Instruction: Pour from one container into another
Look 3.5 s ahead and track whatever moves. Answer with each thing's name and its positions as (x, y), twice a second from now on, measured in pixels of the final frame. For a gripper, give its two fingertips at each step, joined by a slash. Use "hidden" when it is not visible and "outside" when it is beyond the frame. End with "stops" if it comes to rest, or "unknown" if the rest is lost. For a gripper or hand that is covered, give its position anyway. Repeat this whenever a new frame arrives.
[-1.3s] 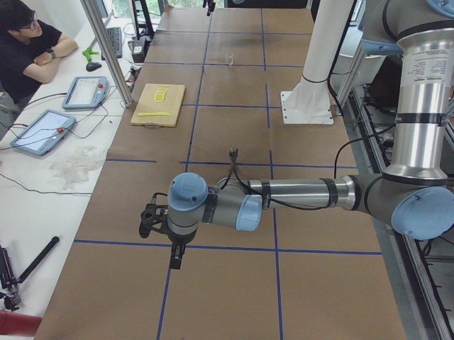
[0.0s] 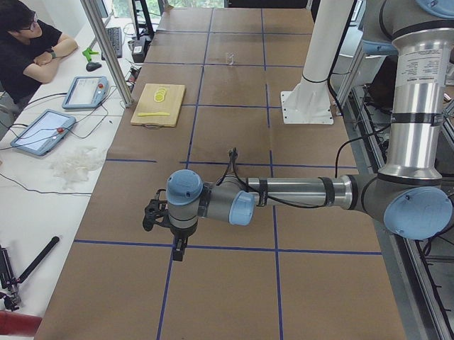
robot's left gripper: (181, 256)/(188, 230) (186, 258)/(192, 233) (186, 257)/(193, 232) (191, 251)/(196, 226) (190, 249)/(196, 224) stops

